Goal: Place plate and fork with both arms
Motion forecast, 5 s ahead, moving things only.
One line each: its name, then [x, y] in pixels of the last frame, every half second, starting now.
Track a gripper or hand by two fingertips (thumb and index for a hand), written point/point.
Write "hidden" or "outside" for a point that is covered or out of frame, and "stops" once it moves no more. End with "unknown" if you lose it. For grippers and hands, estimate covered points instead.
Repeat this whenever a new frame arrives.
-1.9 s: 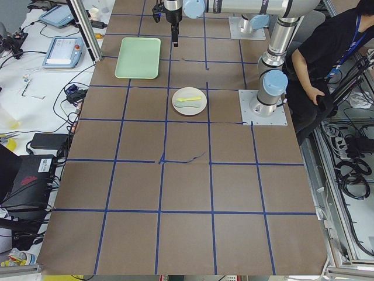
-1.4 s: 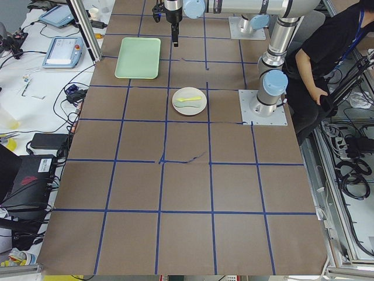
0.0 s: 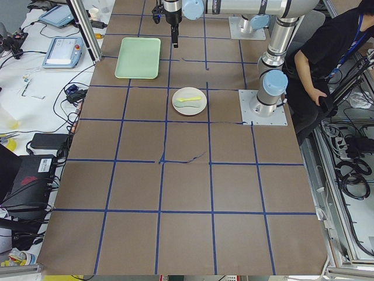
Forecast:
white round plate: [189, 101] [189, 101] [189, 101] [189, 101] [189, 101] [189, 101] [189, 101] [189, 101] [184, 99] [168, 82] [150, 64]
hand on the left: [327, 96]/[319, 106] [328, 96]/[321, 106] [330, 106]/[322, 115] [331, 123]/[324, 130] [335, 128]/[328, 135] [340, 129]/[332, 136] [339, 131]/[331, 138] [336, 133]/[328, 141] [340, 139]/[331, 145] [335, 121]/[328, 131] [329, 100]/[323, 114]
hand on the right: outside outside outside [369, 84]/[373, 87] outside outside outside outside outside outside [328, 94]/[331, 100]
robot's left gripper: [176, 48]/[176, 36] [176, 49]/[176, 38] [177, 50]/[177, 39] [176, 68]/[176, 55] [182, 103]/[182, 90] [191, 119]/[191, 106] [193, 120]/[193, 110] [193, 118]/[193, 114] [184, 112]/[184, 111] [171, 94]/[171, 93] [151, 73]/[151, 72]
robot's right gripper: outside outside outside [180, 2]/outside [180, 3]/outside [180, 5]/outside stops

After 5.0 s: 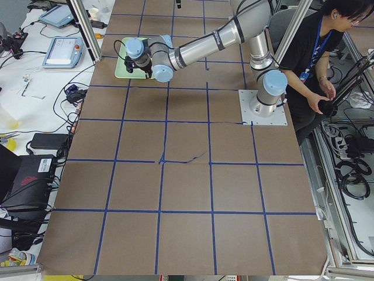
white round plate: [150, 63] [146, 60] [142, 56] stops
hand on the left: [329, 100]/[323, 114] [325, 88]/[324, 99] [321, 77]/[325, 86] [322, 76]/[326, 86] [323, 75]/[327, 86] [323, 75]/[328, 86] [322, 75]/[327, 87] [323, 73]/[328, 84] [328, 64]/[332, 68] [333, 54]/[337, 52] [337, 47]/[341, 41]
hand on the right: [328, 94]/[331, 100] [326, 83]/[331, 90] [324, 74]/[331, 81] [325, 74]/[331, 80] [325, 73]/[332, 79] [325, 73]/[332, 79] [325, 73]/[331, 80] [324, 74]/[330, 81] [322, 74]/[326, 82] [320, 74]/[323, 83] [319, 74]/[321, 83]
robot's left gripper: [151, 73]/[151, 72] [143, 62]/[143, 61] [143, 64]/[143, 63] [143, 65]/[143, 64] [140, 72]/[142, 60] [141, 79]/[145, 67] [145, 82]/[148, 69] stops
robot's right gripper: [179, 8]/outside [177, 8]/outside [178, 9]/[177, 1] [176, 10]/[175, 2] [157, 13]/[157, 5] [146, 33]/[145, 28] [143, 47]/[143, 43] [144, 53]/[144, 49] [145, 56]/[144, 52] stops

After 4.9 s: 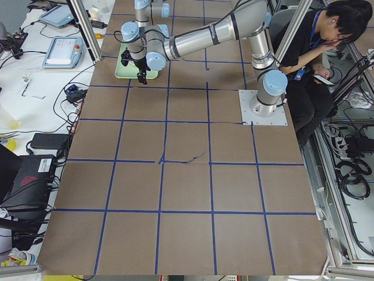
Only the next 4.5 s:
hand on the left: [337, 46]/[341, 40] [338, 50]/[341, 44] [338, 54]/[341, 48] [331, 62]/[335, 64] [325, 71]/[329, 80] [323, 74]/[328, 85] stops
hand on the right: [318, 74]/[320, 83] [319, 73]/[321, 83] [319, 73]/[323, 82] [321, 72]/[325, 80] [323, 71]/[327, 78] stops
robot's left gripper: [146, 84]/[149, 71] [146, 84]/[149, 72] [146, 84]/[149, 71] [147, 84]/[150, 72] [148, 84]/[151, 72] [148, 81]/[151, 69] [154, 72]/[155, 59] [165, 57]/[165, 47] [170, 52]/[170, 41] [172, 53]/[172, 42]
robot's right gripper: [144, 56]/[144, 53] [144, 54]/[143, 53] [141, 45]/[140, 44] [140, 37]/[140, 36] [144, 40]/[144, 38] [143, 34]/[144, 27] [155, 14]/[156, 6] [170, 3]/outside [174, 2]/outside [175, 0]/outside

